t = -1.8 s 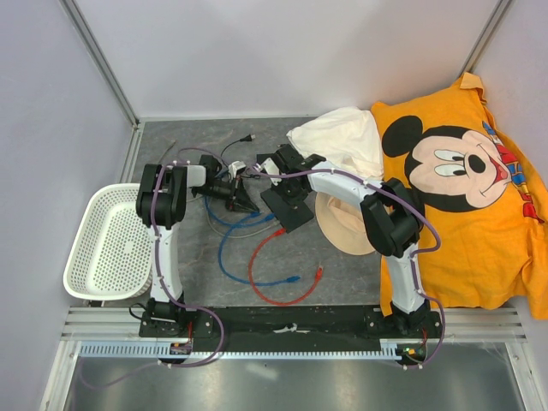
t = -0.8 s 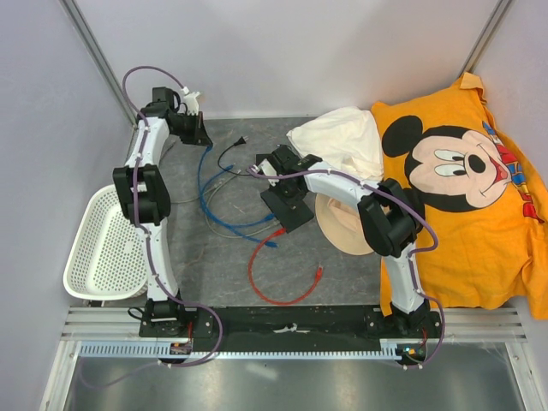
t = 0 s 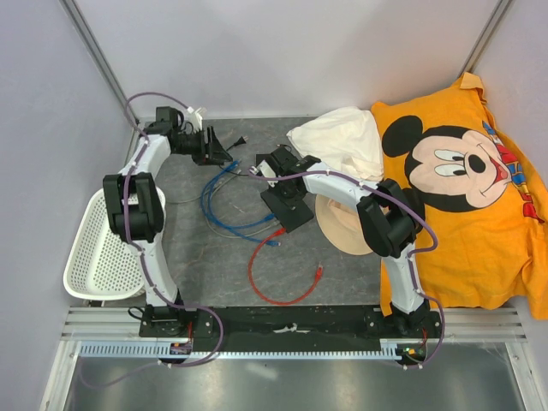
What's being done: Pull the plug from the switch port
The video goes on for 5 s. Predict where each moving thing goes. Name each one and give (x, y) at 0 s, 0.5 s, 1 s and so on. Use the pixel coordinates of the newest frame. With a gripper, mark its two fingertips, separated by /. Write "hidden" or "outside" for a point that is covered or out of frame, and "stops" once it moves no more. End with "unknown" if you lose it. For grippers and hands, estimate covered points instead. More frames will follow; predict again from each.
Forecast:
black network switch: (287, 208) (290, 206) (295, 204) (300, 205) (301, 206) (301, 206) (301, 206) (301, 207) (301, 207) (298, 208) (296, 208)
blue ethernet cable: (234, 199) (235, 197) (238, 195) (242, 192) (242, 191) (242, 191) (242, 191) (242, 191) (242, 191) (241, 194) (236, 196)
robot's left gripper: (225, 163)/(233, 160) (260, 198)/(263, 197) (272, 192)/(272, 192) (268, 192)/(273, 188) (276, 204)/(280, 201) (281, 208)/(283, 206) (283, 210)/(285, 208) (283, 210)/(285, 209) (284, 210)/(284, 210) (282, 213)/(282, 213) (273, 218)/(273, 218)
robot's right gripper: (291, 206)/(291, 206) (295, 198)/(295, 198) (321, 190)/(321, 190) (311, 203)/(311, 203) (307, 212)/(307, 212) stops

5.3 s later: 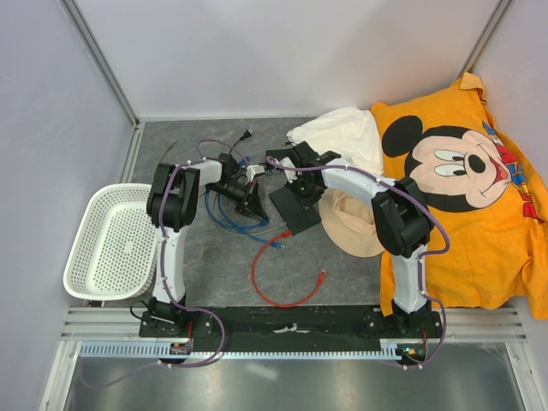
black network switch: (295, 208) (295, 208) (295, 208) (295, 208) (297, 207) (305, 201) stops
red ethernet cable: (285, 270) (285, 270) (285, 270) (285, 270) (283, 267) (269, 252) stops
blue ethernet cable: (232, 196) (218, 167) (209, 175) (207, 176) (207, 175) (208, 175) (208, 175) stops
robot's left gripper: (267, 220)/(267, 220) (245, 165)/(245, 165) (229, 162)/(238, 163) (255, 176)/(259, 175) (276, 199)/(276, 199) (288, 178)/(289, 178) (274, 191)/(280, 189) (280, 205)/(284, 203) (285, 210)/(288, 208) stops
robot's right gripper: (304, 210)/(304, 210) (304, 209)/(304, 209) (304, 209)/(304, 209) (303, 208)/(303, 208) (307, 186)/(307, 186) (312, 199)/(312, 199) (310, 208)/(310, 208) stops

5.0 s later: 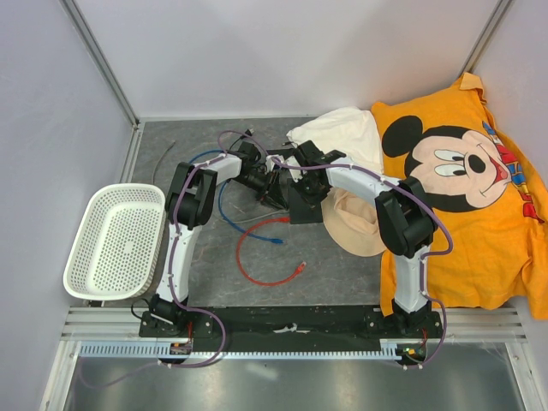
red ethernet cable: (268, 252) (272, 255) (278, 259) (285, 263) (285, 263) (285, 263) (285, 263) (283, 260) (276, 251) stops
grey ethernet cable: (212, 189) (213, 190) (212, 192) (207, 193) (188, 180) (179, 190) stops
robot's left gripper: (287, 211)/(289, 209) (290, 211)/(290, 211) (285, 217)/(285, 217) (275, 225)/(275, 225) (236, 189)/(236, 189) (216, 204)/(216, 204) (232, 180)/(238, 185) (267, 203)/(269, 203) (287, 185)/(292, 185) (279, 203)/(285, 200) (283, 215)/(288, 212)

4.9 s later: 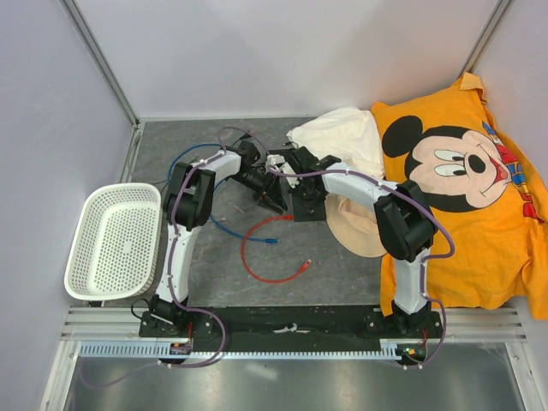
red ethernet cable: (272, 249) (274, 250) (275, 250) (275, 250) (278, 252) (283, 255) (283, 255) (275, 254) (249, 235) (222, 195) (218, 195)
robot's left gripper: (283, 212)/(287, 209) (287, 218)/(291, 215) (289, 217)/(292, 215) (290, 218)/(293, 216) (291, 219)/(294, 216) (296, 220)/(297, 219) (296, 220)/(297, 219) (280, 221)/(281, 221) (258, 198)/(258, 198) (221, 151)/(226, 152) (216, 131)/(237, 136)
robot's right gripper: (311, 211)/(311, 211) (311, 211)/(311, 211) (311, 211)/(311, 211) (311, 211)/(311, 211) (309, 209)/(309, 209) (307, 207)/(307, 207) (306, 207)/(306, 207) (306, 205)/(306, 205) (303, 196)/(303, 196) (301, 194)/(301, 194) (298, 182)/(298, 181)

